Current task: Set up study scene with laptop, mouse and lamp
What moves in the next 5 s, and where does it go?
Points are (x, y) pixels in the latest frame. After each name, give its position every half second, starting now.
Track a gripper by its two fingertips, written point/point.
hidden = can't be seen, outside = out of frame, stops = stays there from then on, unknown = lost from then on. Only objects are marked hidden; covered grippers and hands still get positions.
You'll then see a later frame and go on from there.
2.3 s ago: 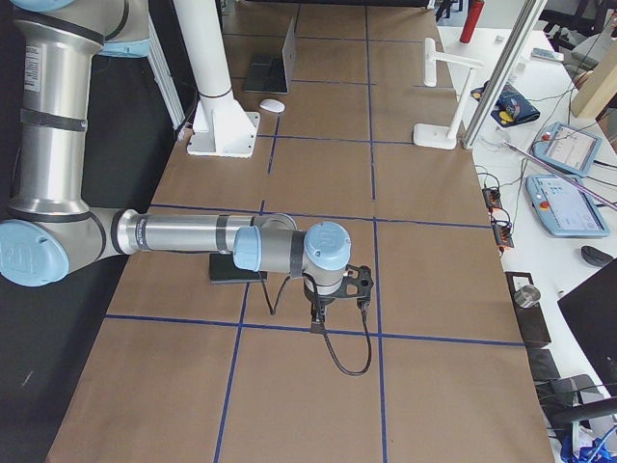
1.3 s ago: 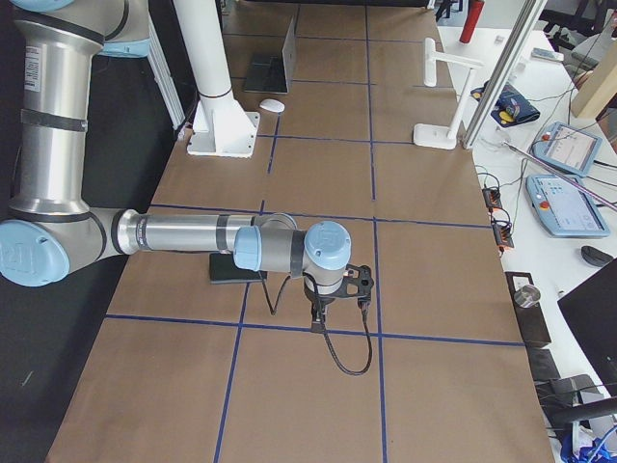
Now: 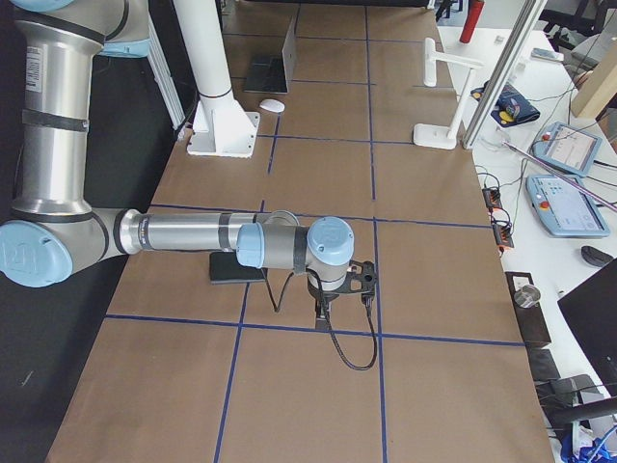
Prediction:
robot's left gripper: outside outside outside outside/(323, 1) (301, 4)/(315, 11) (294, 11)/(311, 17) (285, 21)/(302, 27) (279, 26)/(296, 33) (276, 28)/(293, 35) stops
robot's right gripper: (323, 288)/(321, 322) (325, 282)/(324, 316) (327, 278)/(326, 312) (331, 271)/(332, 304) stops

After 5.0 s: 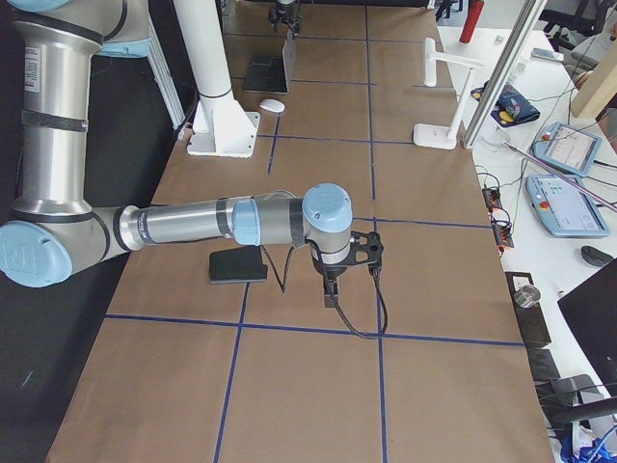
grey open laptop: (273, 66) (273, 66) (275, 60) (284, 56) (309, 52) (340, 63) (343, 86) (344, 105) (342, 116) (346, 123) (349, 126)
robot's left gripper: (277, 32)/(294, 39) (280, 35)/(295, 41) (286, 36)/(289, 37) (298, 23)/(299, 23) (324, 16)/(325, 16) (357, 23)/(358, 23) (372, 40)/(374, 40) (365, 67)/(366, 67) (367, 82)/(368, 82) (371, 90)/(372, 90) (372, 91)/(374, 91)

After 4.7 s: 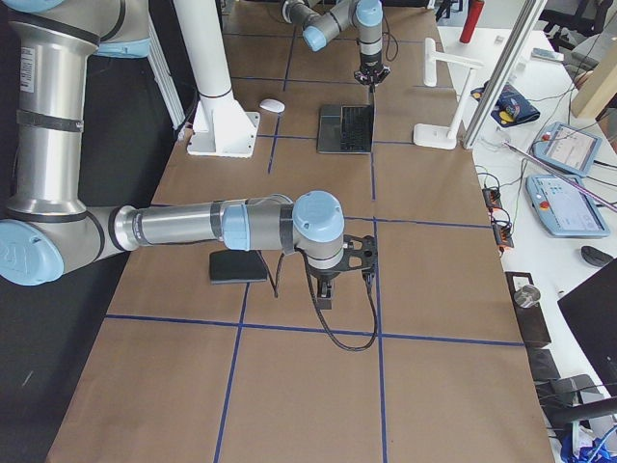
robot's left gripper: (372, 91)/(373, 91) (372, 92)/(374, 92) (369, 94)/(377, 93) (362, 91)/(385, 86) (357, 79)/(380, 75) (344, 63)/(365, 62) (335, 56)/(353, 59) (331, 57)/(348, 61) (325, 60)/(340, 64) (311, 61)/(323, 68) (305, 61)/(313, 70)
robot's right gripper: (329, 265)/(328, 300) (329, 266)/(328, 301) (329, 268)/(327, 303) (329, 267)/(327, 302) (330, 265)/(328, 300) (335, 255)/(330, 289) (340, 233)/(334, 264) (325, 220)/(320, 248) (294, 226)/(291, 253) (276, 226)/(271, 252) (267, 241)/(261, 266)

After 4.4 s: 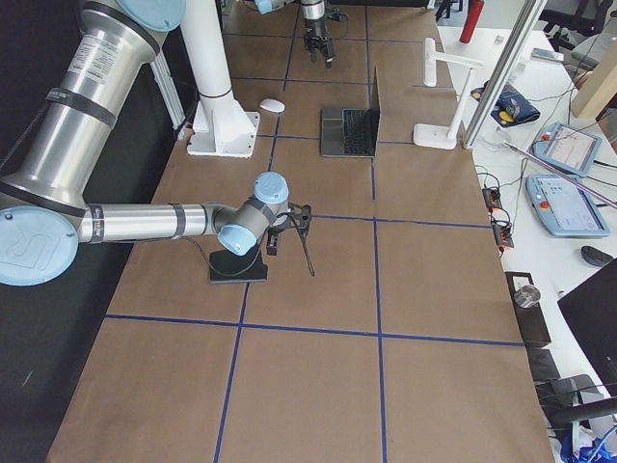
black mouse pad: (238, 265) (238, 265) (238, 265) (238, 265) (238, 265) (239, 263) (241, 260) (263, 229) (285, 204) (308, 186) (331, 175)
robot's left gripper: (315, 61)/(329, 67) (306, 60)/(315, 69) (304, 62)/(311, 70) (304, 62)/(310, 70) (304, 62)/(310, 71) (304, 62)/(310, 71) (304, 62)/(310, 71) (305, 62)/(309, 71) (305, 61)/(306, 72) stops
robot's right gripper: (279, 225)/(275, 251) (270, 236)/(264, 262) (261, 252)/(255, 277) (255, 259)/(248, 284) (250, 263)/(244, 285) (246, 274)/(245, 277) (247, 270)/(246, 270) (268, 240)/(267, 241) (292, 211)/(292, 212) (313, 190)/(313, 191) (340, 179)/(340, 180)

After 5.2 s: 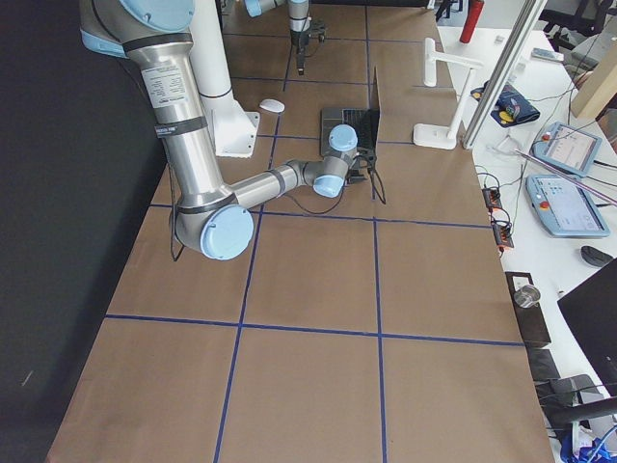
robot's left gripper: (303, 61)/(302, 74) (303, 62)/(302, 74) (303, 62)/(302, 74) (303, 62)/(302, 75) (293, 70)/(289, 82) (277, 86)/(272, 98) (274, 92)/(269, 104) (275, 93)/(270, 106) (276, 98)/(271, 110) stops
robot's right gripper: (345, 178)/(345, 179) (348, 176)/(348, 177) (345, 180)/(345, 181) (347, 168)/(344, 186) (360, 166)/(355, 188) (368, 177)/(365, 200) (373, 184)/(375, 206) stops

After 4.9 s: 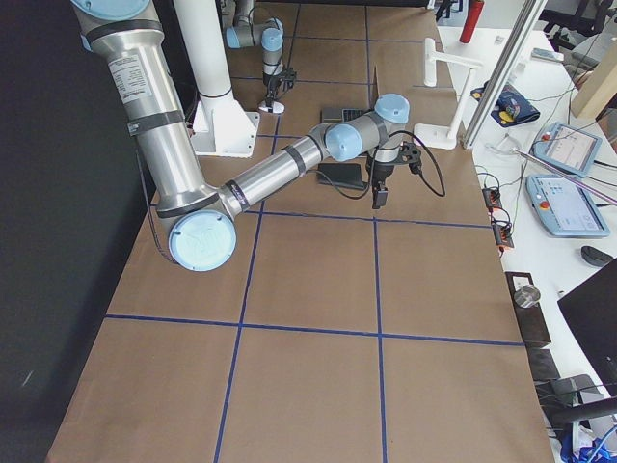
white computer mouse: (271, 106) (282, 100) (293, 95) (308, 107) (323, 128) (333, 145) hidden hidden hidden hidden hidden
robot's left gripper: (275, 103)/(271, 111) (278, 98)/(275, 106) (294, 87)/(292, 95) (312, 105)/(311, 113) (326, 127)/(325, 135) (337, 143)/(337, 153) (343, 155)/(343, 164) (343, 157)/(344, 166) (343, 156)/(345, 168) (346, 152)/(349, 165) (336, 127)/(339, 138)
robot's right gripper: (370, 186)/(375, 208) (370, 185)/(375, 207) (366, 184)/(371, 207) (349, 211)/(354, 236) (329, 248)/(334, 278) (331, 252)/(336, 283) stops

